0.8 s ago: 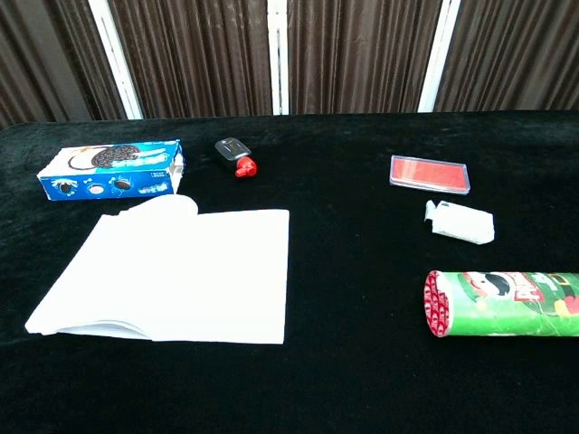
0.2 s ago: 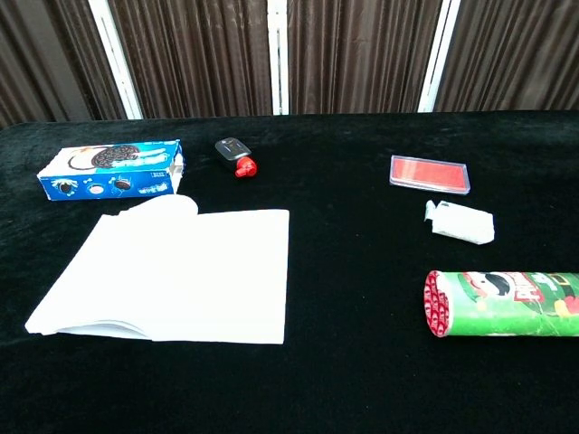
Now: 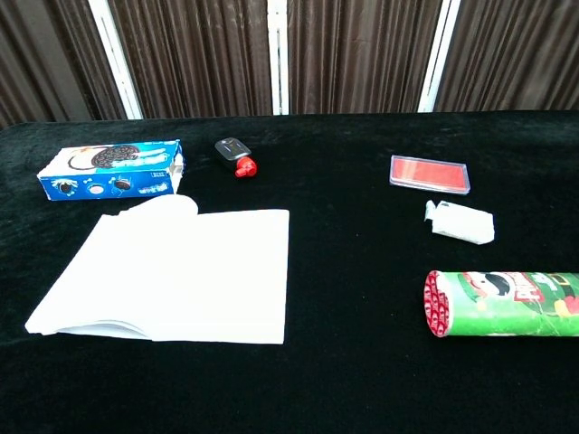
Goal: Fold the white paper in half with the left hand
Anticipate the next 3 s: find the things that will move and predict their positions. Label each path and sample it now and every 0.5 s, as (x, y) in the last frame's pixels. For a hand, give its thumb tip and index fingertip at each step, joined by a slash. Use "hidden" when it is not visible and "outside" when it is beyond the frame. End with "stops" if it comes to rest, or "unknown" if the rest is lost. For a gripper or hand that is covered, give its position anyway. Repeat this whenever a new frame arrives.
white paper booklet: (173, 275) (173, 275) (173, 275) (173, 275) (170, 266) (179, 256) (210, 267)
left robot hand: outside outside (39, 337)/(95, 239) (56, 339)/(112, 249) (71, 308)/(122, 228) (99, 245)/(146, 167) (126, 218)/(170, 136)

